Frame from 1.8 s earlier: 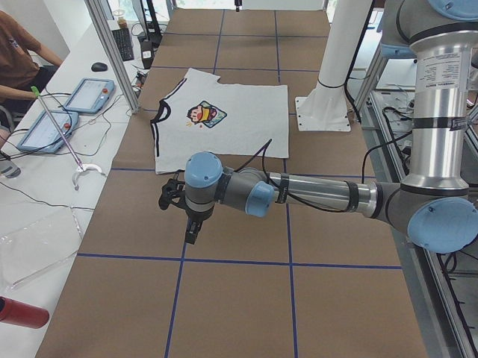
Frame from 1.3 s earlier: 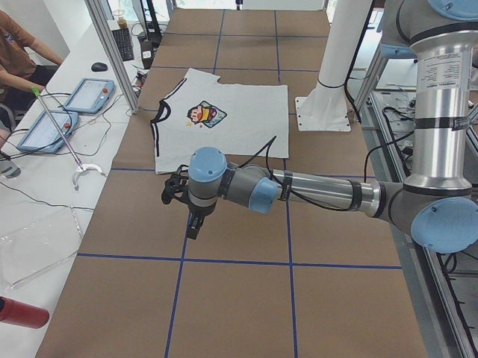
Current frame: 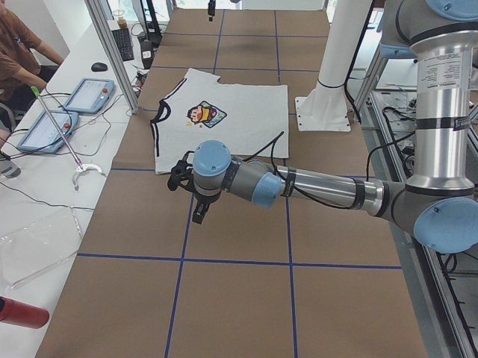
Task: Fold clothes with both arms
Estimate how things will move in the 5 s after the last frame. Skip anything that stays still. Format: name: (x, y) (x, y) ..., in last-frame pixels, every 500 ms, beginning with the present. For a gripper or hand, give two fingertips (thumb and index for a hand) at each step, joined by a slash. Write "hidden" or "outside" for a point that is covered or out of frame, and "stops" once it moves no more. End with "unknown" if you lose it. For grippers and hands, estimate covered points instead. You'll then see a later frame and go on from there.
robot's left gripper: (200, 217)/(211, 193) (200, 216)/(210, 192) (200, 216)/(210, 192) (200, 216)/(210, 192) (200, 216)/(210, 192) (200, 216)/(210, 192) (200, 216)/(210, 192) (200, 215)/(210, 191) (200, 213)/(211, 189) (198, 211)/(208, 187) (188, 190)/(196, 167)
robot's right gripper: (212, 22)/(214, 17) (197, 39)/(201, 34) (186, 59)/(192, 55) (185, 67)/(190, 63) (187, 69)/(192, 66) (189, 69)/(190, 68) (188, 69)/(188, 69) (183, 81)/(183, 81) (178, 84)/(178, 84) (181, 89)/(185, 87) (186, 60)/(195, 57)

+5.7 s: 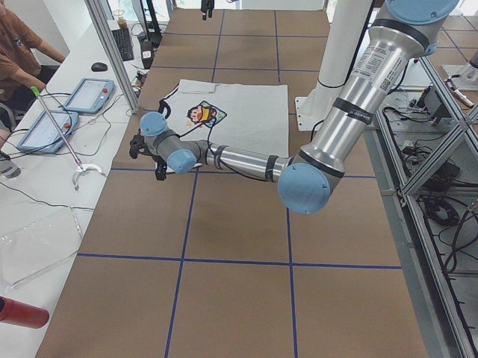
robot's left gripper: (164, 177)/(169, 158) (155, 177)/(159, 159) (159, 175)/(162, 160) (161, 173)/(163, 164) (161, 167)/(161, 166) (164, 138)/(164, 138) (172, 125)/(172, 124) (163, 130)/(163, 130) (172, 127)/(172, 115) (199, 123)/(199, 111) (218, 125)/(218, 111)
robot's right gripper: (205, 21)/(210, 19) (209, 17)/(214, 15) (209, 18)/(214, 15) (209, 18)/(214, 16) (209, 18)/(214, 16) (209, 19)/(214, 16) (209, 20)/(214, 17) (209, 22)/(213, 18) (207, 23)/(213, 20) (218, 39)/(226, 36) (248, 64)/(257, 60)

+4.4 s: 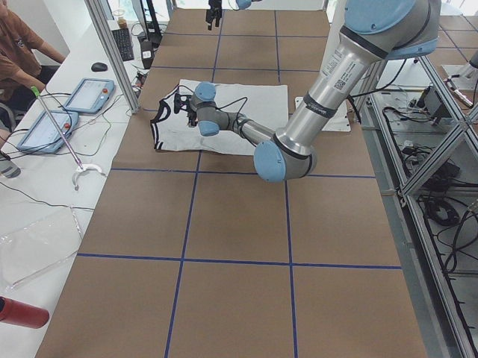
hand on the left: (45, 84)/(44, 89) (43, 85)/(43, 90) (43, 80)/(44, 85) (42, 74)/(45, 79) stops
robot's left gripper: (194, 123)/(194, 111) (215, 125)/(215, 111) (226, 127)/(225, 111) (227, 127)/(226, 111) (227, 128)/(226, 112) (227, 129)/(227, 112) (227, 129)/(227, 113) (228, 131)/(227, 115) (251, 140)/(247, 125) (269, 152)/(264, 138) (283, 159)/(277, 147)
robot's right gripper: (214, 35)/(221, 32) (242, 59)/(251, 55) (270, 79)/(279, 74) (281, 85)/(290, 80) (282, 87)/(290, 83) (282, 88)/(290, 84) (283, 89)/(288, 86) (284, 87)/(285, 87) (284, 84)/(285, 84) stops

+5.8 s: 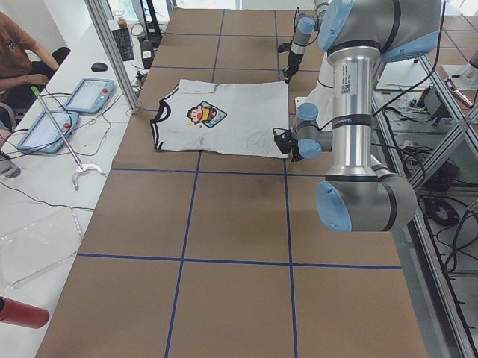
white printed T-shirt: (224, 119) (224, 119) (225, 118) (226, 117) (227, 115) (229, 113) (225, 113) (219, 113) (213, 113) (209, 112) (206, 112)
hand on the left: (45, 75)/(49, 80) (45, 75)/(49, 80) (45, 74)/(49, 78) (45, 75)/(49, 79) (45, 79)/(48, 83) (45, 83)/(46, 86) (47, 79)/(49, 83) (52, 71)/(56, 74) (55, 65)/(60, 68) outside outside
robot's left gripper: (292, 161)/(287, 153) (291, 160)/(287, 154) (287, 156)/(287, 156) (288, 143)/(288, 143) (294, 131)/(294, 131) (295, 124)/(295, 124) (285, 117)/(285, 117) (244, 119)/(244, 119) (214, 126)/(214, 126) (195, 135)/(195, 135) (183, 134)/(183, 134)
robot's right gripper: (287, 83)/(287, 83) (287, 83)/(287, 83) (287, 83)/(287, 83) (288, 82)/(288, 82) (292, 75)/(293, 75) (295, 70)/(295, 70) (278, 65)/(278, 65) (250, 66)/(251, 66) (221, 64)/(221, 64) (200, 66)/(200, 66) (193, 69)/(193, 69)

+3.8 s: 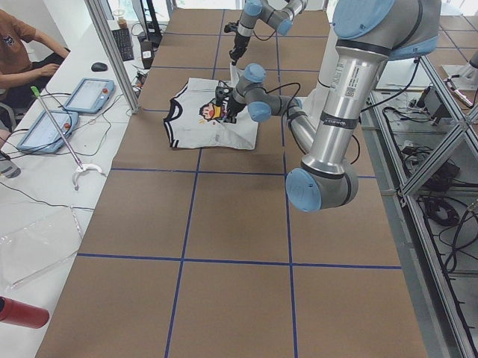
white printed T-shirt: (214, 113) (210, 112) (206, 112) (204, 112) (203, 112) (203, 112) (203, 113) (203, 113) (203, 113) (203, 113) (209, 110)
robot's left gripper: (222, 123)/(222, 122) (201, 133)/(201, 133) (186, 134)/(186, 134) (178, 137)/(178, 136) (177, 138)/(177, 138) (172, 142)/(172, 139) (170, 142)/(171, 133) stops
robot's right gripper: (230, 65)/(230, 65) (206, 64)/(206, 64) (193, 69)/(194, 69) (192, 69)/(192, 69) (192, 70)/(192, 70) (192, 70)/(193, 70) (204, 70)/(210, 66) (223, 74)/(231, 71) (231, 81)/(240, 78) (234, 82)/(240, 80) (238, 79)/(238, 79)

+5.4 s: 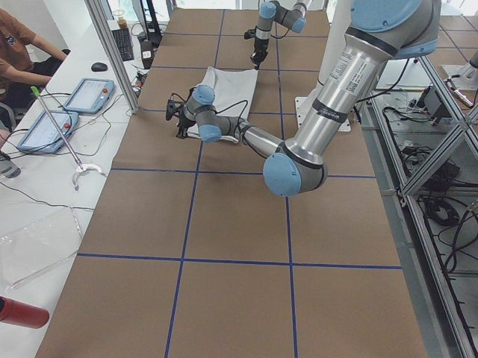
white printed T-shirt: (222, 105) (232, 102) (242, 99) (252, 96) (253, 95) (253, 95) (252, 97) (247, 100) (239, 105) (226, 111) (217, 116)
robot's left gripper: (177, 137)/(178, 127) (194, 131)/(194, 119) (223, 130)/(221, 118) (254, 131)/(251, 119) (260, 135)/(255, 124) (256, 136)/(252, 126) (254, 135)/(251, 128) (244, 132)/(244, 132) (207, 132)/(207, 131) (167, 123)/(167, 123) (171, 127)/(171, 117)
robot's right gripper: (255, 70)/(256, 70) (293, 68)/(293, 68) (289, 68)/(294, 63) (247, 63)/(257, 59) (241, 62)/(251, 58) (240, 62)/(251, 58) (240, 61)/(250, 58) (240, 61)/(250, 57) (241, 60)/(251, 57) (241, 60)/(251, 57) (244, 68)/(253, 64)

